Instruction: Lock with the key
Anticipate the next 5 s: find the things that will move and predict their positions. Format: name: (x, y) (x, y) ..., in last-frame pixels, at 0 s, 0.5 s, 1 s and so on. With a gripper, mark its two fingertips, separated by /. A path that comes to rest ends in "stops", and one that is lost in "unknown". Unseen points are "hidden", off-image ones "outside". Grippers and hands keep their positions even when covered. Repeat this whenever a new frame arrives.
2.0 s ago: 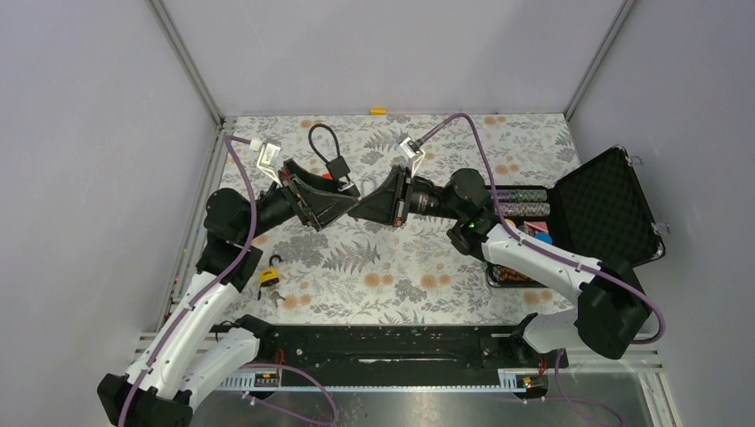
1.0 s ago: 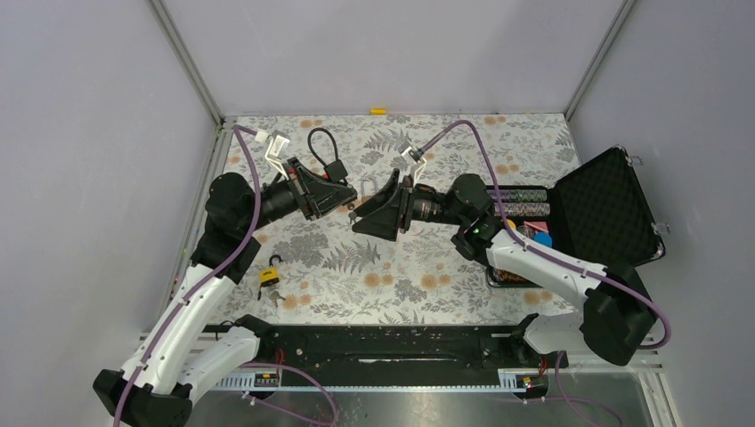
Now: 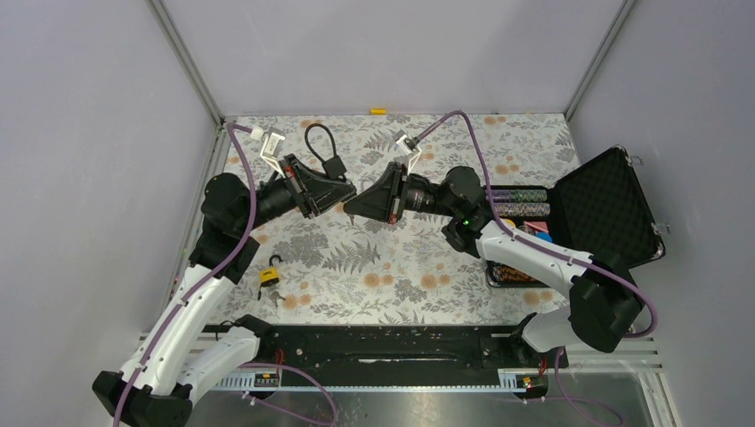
black cable padlock: (326, 152) (325, 164) (305, 154) (281, 144) (312, 202) (327, 235) (333, 236) stops
small silver keys: (350, 217) (356, 222) (356, 247) (357, 261) (372, 253) (356, 249) stops
silver keys on a ring: (276, 296) (276, 296) (276, 296) (276, 296) (276, 296) (276, 296) (276, 296) (276, 296) (280, 291) (283, 285) (283, 282)
robot's left gripper: (352, 182)/(355, 184) (348, 190)/(351, 191) (352, 208)/(354, 210) (314, 160)/(318, 162) (334, 211)/(338, 211) (333, 257)/(338, 255) (304, 251)/(328, 240) (259, 270)/(288, 248) (266, 286)/(287, 267) (269, 286)/(291, 263) (263, 290)/(279, 263)
robot's right gripper: (344, 206)/(344, 206) (351, 213)/(351, 213) (352, 236)/(352, 236) (353, 261)/(353, 261) (373, 240)/(373, 240) (353, 248)/(353, 248) (343, 242)/(358, 241) (372, 237)/(392, 236) (376, 240)/(395, 240) stops

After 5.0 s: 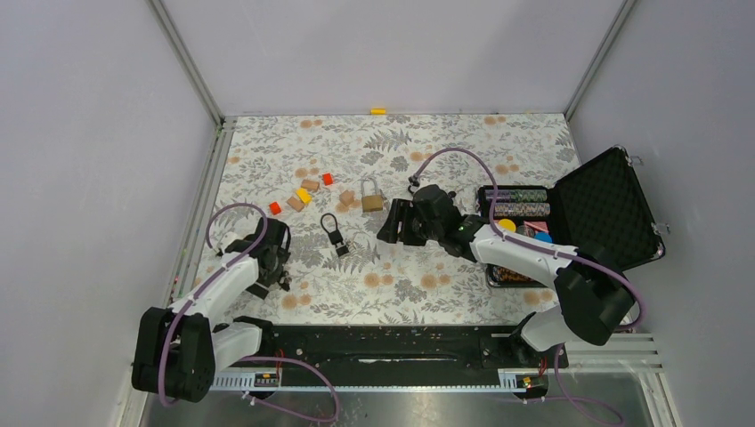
yellow padlock: hidden hidden (340, 221) (359, 222) (365, 227) (369, 225) (373, 210) (375, 212) (377, 215) (385, 222) (393, 229)
silver keys on a ring: (283, 282) (287, 279) hidden (373, 249) (373, 252) hidden hidden hidden hidden hidden hidden
robot's left gripper: (263, 290)/(278, 265) (269, 281)/(279, 267) (318, 238)/(334, 235) (355, 226)/(368, 234) (360, 229)/(370, 240) (357, 217)/(376, 243) (370, 204)/(384, 222) (378, 204)/(387, 215) (379, 213)/(386, 221) (383, 222)/(387, 232) (392, 228)/(396, 237)
robot's right gripper: (379, 235)/(396, 236) (379, 234)/(396, 236) (376, 228)/(392, 225) (379, 215)/(393, 208) (377, 223)/(380, 221) (380, 220)/(380, 220) (385, 204)/(386, 204) (391, 198)/(391, 198) (385, 208)/(396, 206) (401, 217)/(404, 214) (408, 224)/(408, 222)

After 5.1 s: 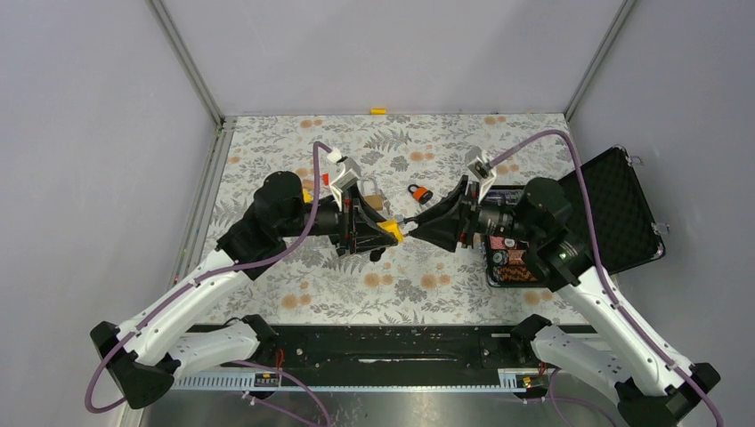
yellow padlock: (394, 230) (394, 233) (394, 235) (395, 236) (394, 234) (390, 233) (383, 236) (381, 235) (384, 232) (388, 219) (388, 210)
robot's left gripper: (395, 229)/(398, 239) (396, 230)/(397, 240) (397, 234)/(398, 244) (397, 236)/(398, 247) (398, 237)/(398, 246) (395, 239)/(397, 249) (385, 232)/(387, 244) (381, 246)/(383, 258) (383, 236)/(386, 263) (396, 211)/(398, 241) (392, 198)/(393, 211)
robot's right gripper: (411, 230)/(414, 219) (415, 230)/(417, 221) (413, 235)/(415, 223) (414, 231)/(414, 230) (410, 229)/(410, 228) (394, 222)/(395, 220) (391, 240)/(396, 225) (388, 242)/(390, 228) (387, 233)/(387, 233) (410, 206)/(410, 206) (408, 199)/(408, 199)

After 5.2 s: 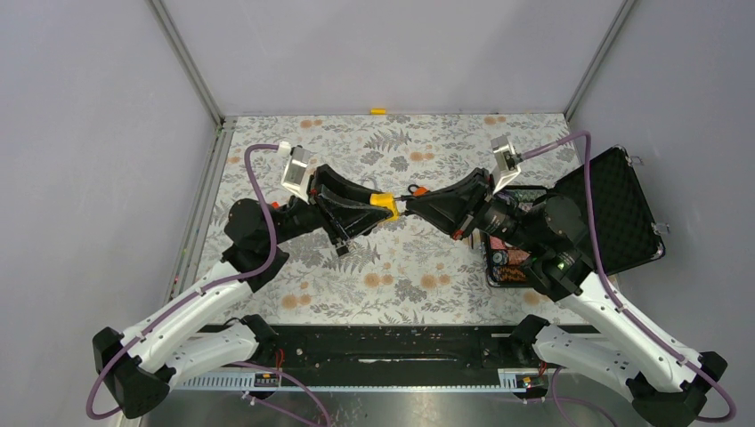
yellow padlock: (388, 206) (391, 212) (393, 215) (394, 213) (396, 207) (397, 196) (395, 195) (392, 196) (389, 192) (389, 201) (389, 222)
robot's left gripper: (392, 198)/(393, 209) (392, 204)/(395, 213) (394, 204)/(396, 212) (395, 209)/(397, 218) (402, 202)/(402, 209) (405, 191)/(407, 198) (400, 189)/(403, 195) (390, 191)/(393, 194) (392, 187)/(394, 188) (378, 178)/(390, 189) (388, 217)/(391, 233)
robot's right gripper: (407, 199)/(408, 199) (414, 207)/(420, 195) (413, 218)/(414, 207) (411, 212)/(411, 211) (411, 201)/(411, 201) (405, 189)/(405, 189) (403, 187)/(403, 187) (395, 200)/(399, 200) (400, 183)/(401, 183) (390, 191)/(391, 191) (389, 215)/(389, 214)

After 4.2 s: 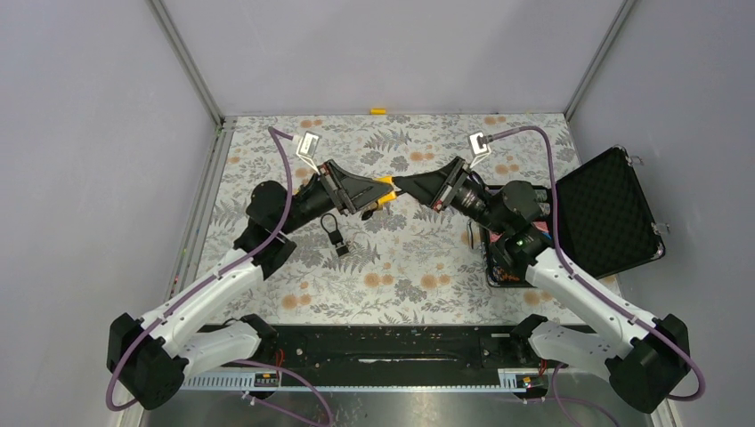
yellow padlock: (388, 190) (389, 211) (390, 226) (391, 225) (392, 221) (386, 195) (380, 162) (377, 154) (374, 148) (367, 145) (359, 142)
silver keys on a ring: hidden hidden (374, 252) (375, 252) (376, 248) (382, 222) (390, 189) (389, 181) (387, 177) (388, 182) (390, 186)
robot's left gripper: (391, 185)/(393, 186) (378, 187)/(385, 210) (392, 236)/(393, 241) (395, 231)/(396, 241) (395, 232)/(396, 237) (391, 198)/(396, 202) (391, 162)/(394, 166) (383, 150)/(385, 154) stops
robot's right gripper: (395, 180)/(395, 180) (388, 202)/(388, 201) (389, 217)/(389, 217) (390, 218)/(390, 217) (387, 214)/(393, 205) (402, 197)/(413, 189) (395, 189)/(401, 175) (392, 186)/(398, 169) (376, 185)/(383, 168) (377, 175)/(382, 164) (378, 171)/(378, 171)

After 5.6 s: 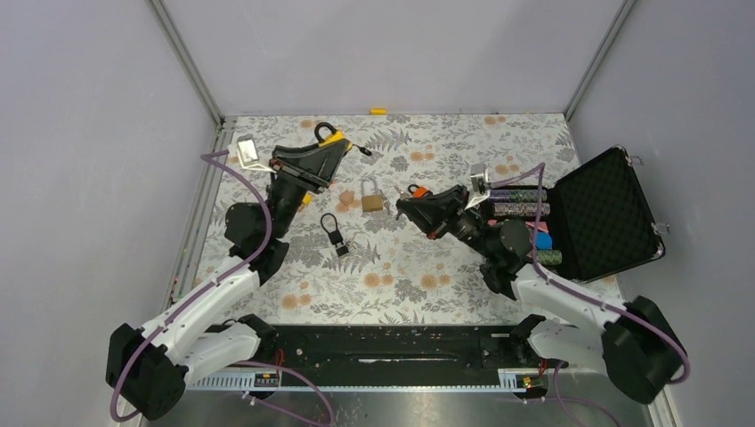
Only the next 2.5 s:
yellow padlock: (332, 138) (382, 228) (390, 249) stops
silver keys on a ring: (399, 202) (422, 238) (421, 258) stops
robot's left gripper: (344, 136)/(347, 138) (384, 234)/(392, 232) (392, 259)/(406, 253) (366, 251)/(394, 241) (294, 224)/(326, 213) (224, 241)/(250, 231)
robot's right gripper: (398, 199)/(398, 199) (422, 228)/(422, 228) (422, 251)/(424, 251) (418, 249)/(436, 252) (491, 206)/(526, 216) (597, 208)/(631, 230)

